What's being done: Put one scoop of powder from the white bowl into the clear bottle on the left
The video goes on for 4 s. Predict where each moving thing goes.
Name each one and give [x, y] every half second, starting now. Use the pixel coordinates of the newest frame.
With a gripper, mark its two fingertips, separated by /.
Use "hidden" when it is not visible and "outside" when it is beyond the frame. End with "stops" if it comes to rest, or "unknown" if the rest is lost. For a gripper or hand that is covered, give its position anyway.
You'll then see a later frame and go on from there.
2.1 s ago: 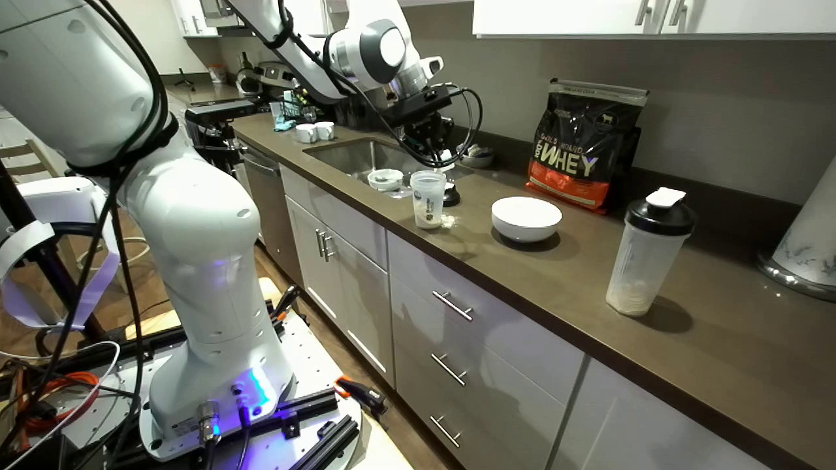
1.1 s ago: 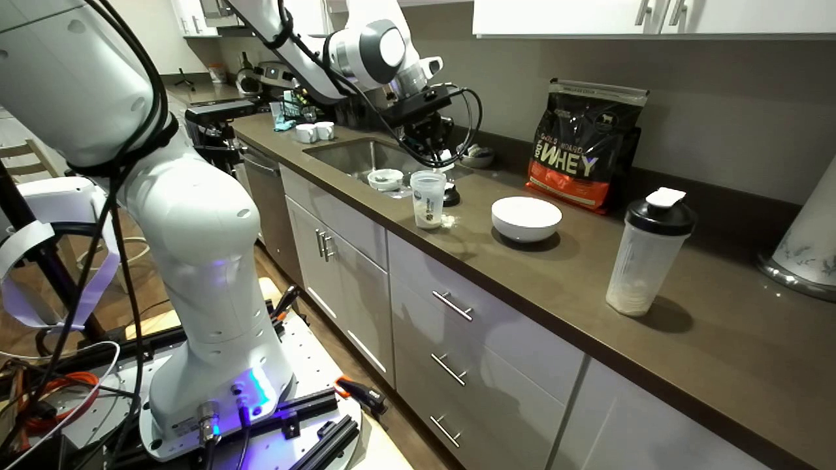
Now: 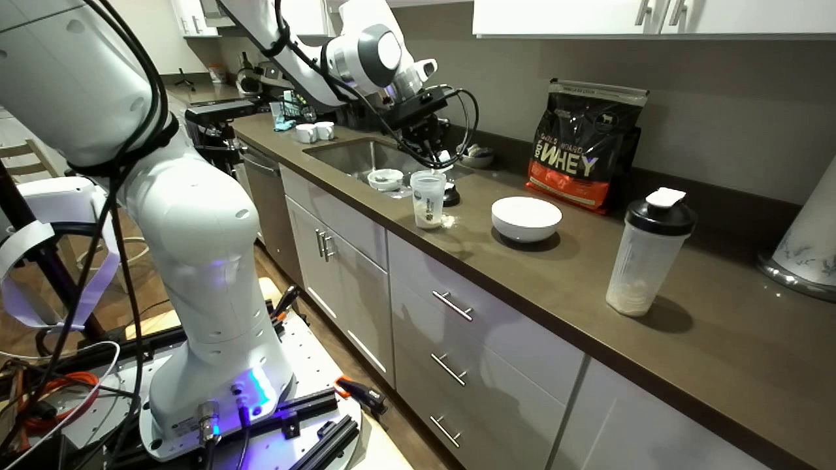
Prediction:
small plastic scoop: [441, 161] [440, 162] [441, 159] [458, 150] [489, 162] [508, 181] [525, 200] [523, 209] [521, 215]
gripper: [439, 166]/[438, 166] [438, 167]/[437, 168] [439, 165]/[438, 165] [454, 155]/[452, 155] [485, 166]/[483, 167] [509, 187]/[507, 188] [522, 200]/[520, 201] [522, 210]/[520, 210] [525, 212]/[513, 214]

